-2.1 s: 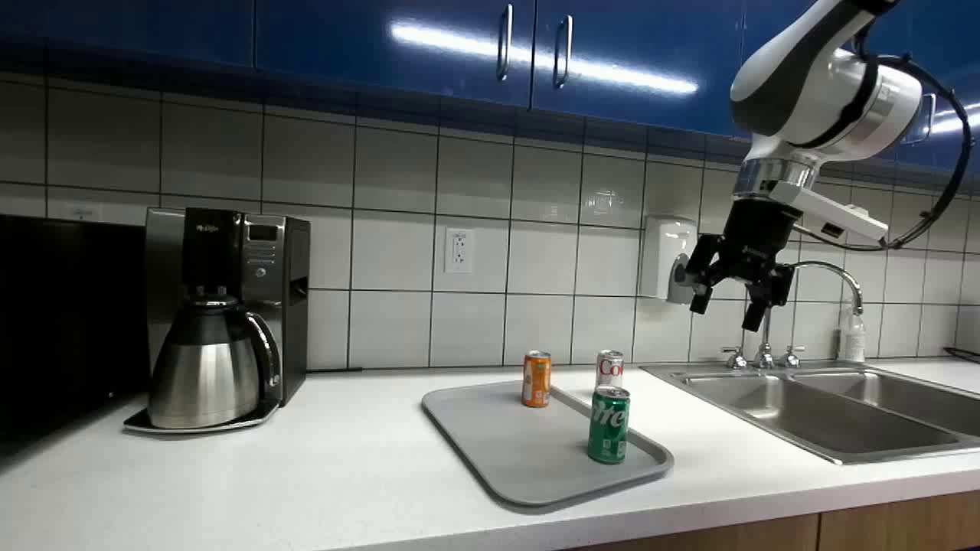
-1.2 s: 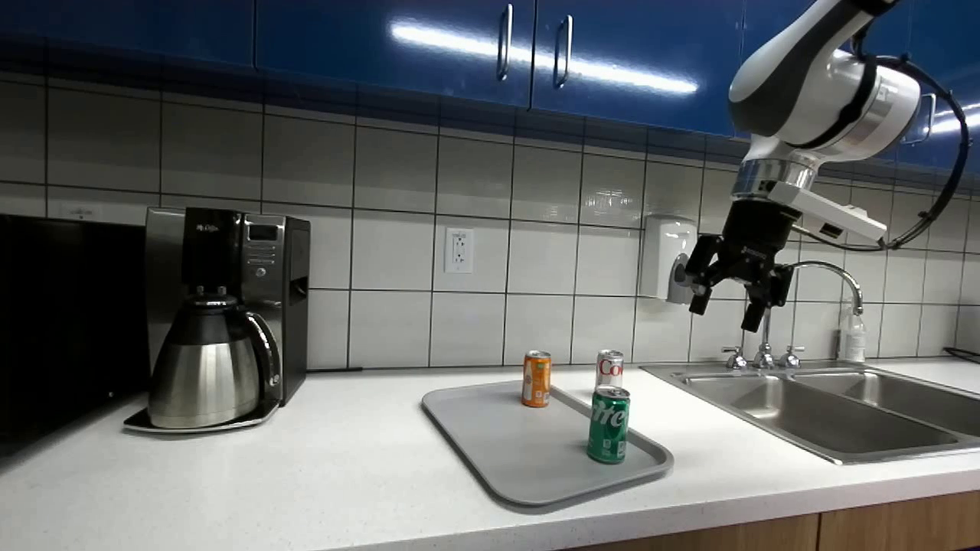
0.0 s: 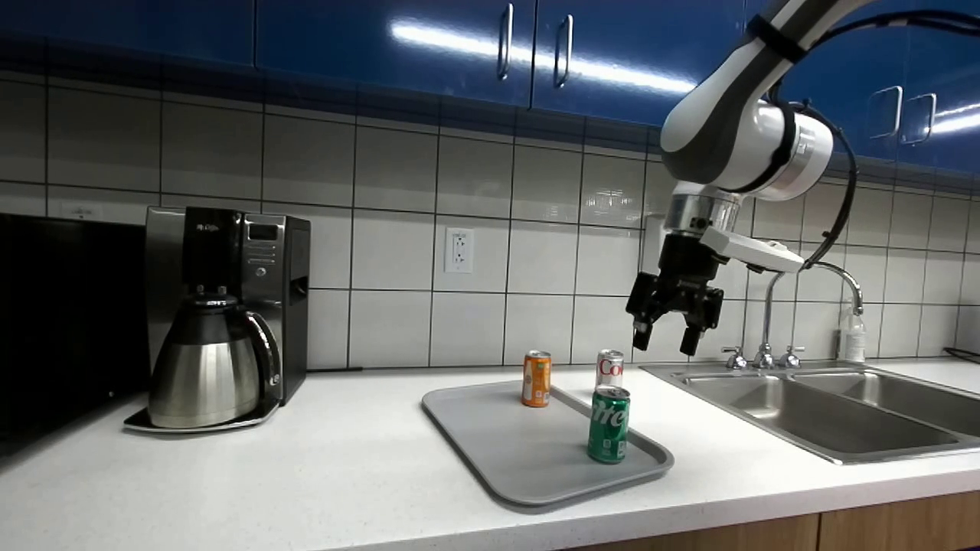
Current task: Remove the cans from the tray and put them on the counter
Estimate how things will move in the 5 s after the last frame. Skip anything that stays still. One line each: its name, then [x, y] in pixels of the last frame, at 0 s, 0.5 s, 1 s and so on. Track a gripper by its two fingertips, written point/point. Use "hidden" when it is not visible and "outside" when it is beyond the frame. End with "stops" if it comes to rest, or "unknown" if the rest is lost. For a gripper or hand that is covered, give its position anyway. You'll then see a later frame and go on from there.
green Sprite can: [608, 425] [608, 425] [608, 425] [608, 425] [608, 425] [608, 425] [608, 425] [608, 425] [611, 423] [612, 417] [632, 403]
gripper: [685, 352]/[643, 349] [659, 364]/[616, 365] [655, 375]/[611, 379] [647, 381]/[603, 385] [641, 391]/[598, 396] [634, 400]/[592, 405] [633, 408]/[591, 414] [628, 414]/[594, 419] [625, 416]/[597, 420] [625, 409]/[597, 413] [644, 397]/[616, 400]

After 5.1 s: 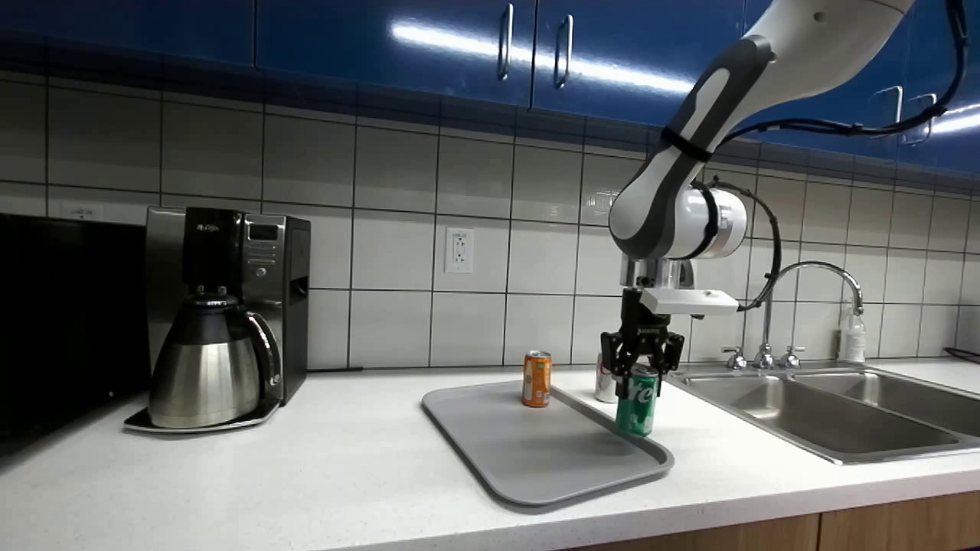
green Sprite can: [637, 399] [664, 397] [681, 398] [686, 404] [689, 411] [691, 417] stops
gripper: [652, 394]/[623, 397] [679, 391]/[650, 394] [697, 392]/[667, 395] [703, 399]/[673, 402] [705, 405]/[675, 408] [707, 409]/[676, 412] [712, 399]/[667, 403] [705, 384]/[661, 387] [693, 366]/[651, 370] [672, 353]/[631, 357] [649, 352]/[609, 357]

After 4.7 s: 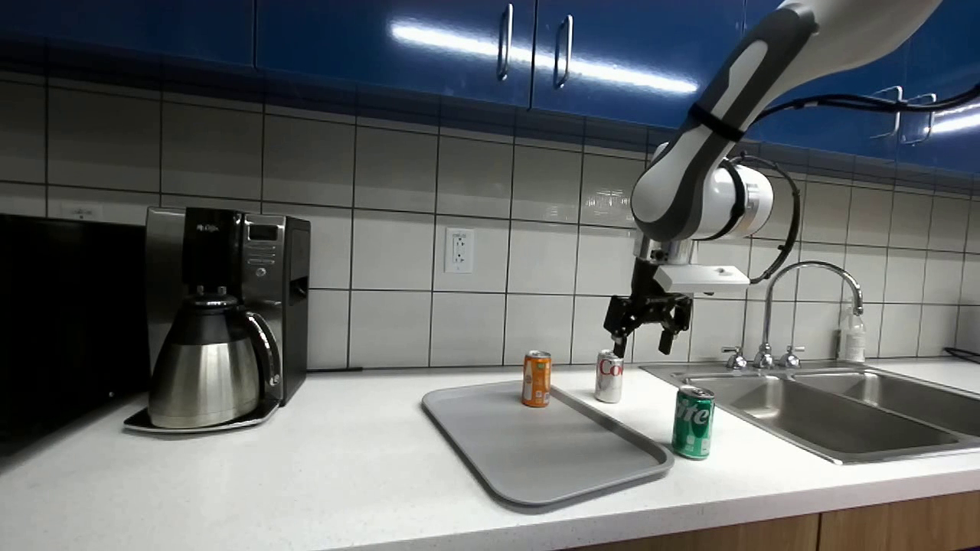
gripper: [661, 351]/[621, 356] [639, 353]/[599, 359] [621, 358]/[582, 364] [595, 362]/[558, 368] [581, 365]/[545, 371] [572, 365]/[537, 371] [569, 370]/[535, 376] [564, 370]/[531, 377] [559, 371]/[527, 378] [553, 371]/[522, 378] [547, 377]/[526, 383]

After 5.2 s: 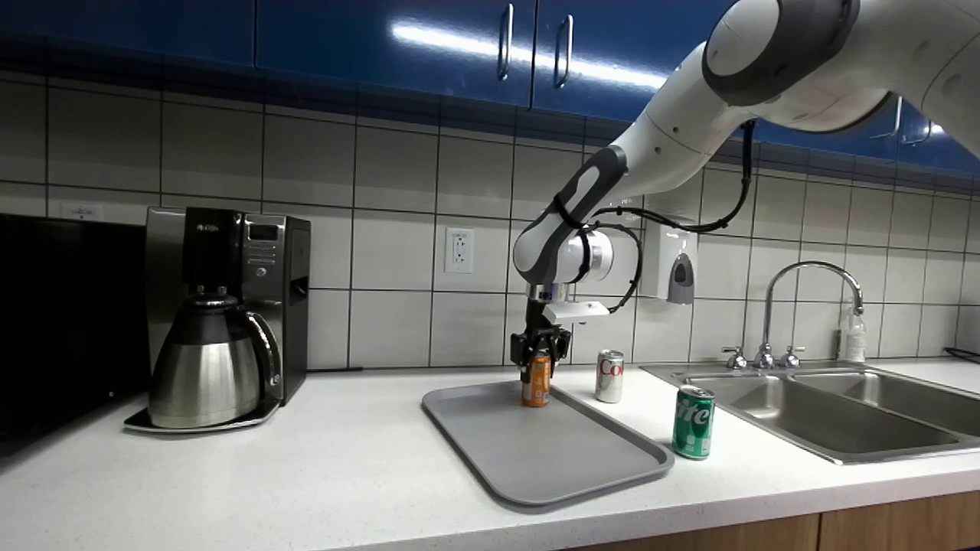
orange soda can: [536, 378] [536, 378] [536, 375] [536, 372] [542, 366] [553, 360] [570, 356] [593, 359] [612, 367] [624, 374] [632, 383]
gripper: [547, 377]/[526, 383] [547, 377]/[526, 382] [546, 376]/[525, 381] [547, 372]/[526, 377] [551, 363]/[531, 368] [565, 359]/[544, 363] [579, 354]/[558, 359] [606, 358]/[584, 362] [625, 365]/[603, 370] [636, 374]/[612, 378] [644, 384]/[620, 387]

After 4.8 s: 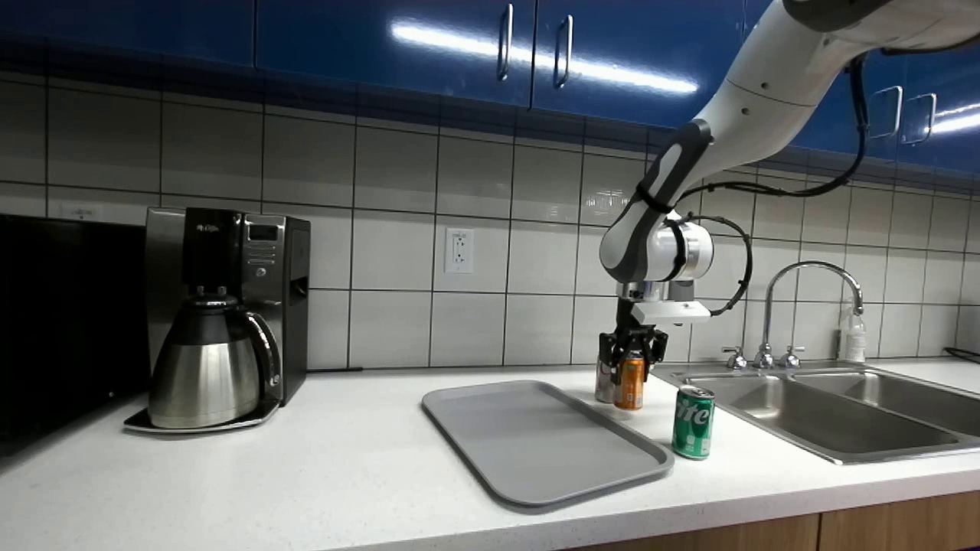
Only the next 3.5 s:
gripper: [640, 380]/[617, 384] [649, 387]/[624, 390] [657, 388]/[624, 391] [660, 377]/[623, 380] [661, 355]/[624, 357] [667, 331]/[628, 333] [678, 315]/[638, 317] [693, 310]/[651, 312]

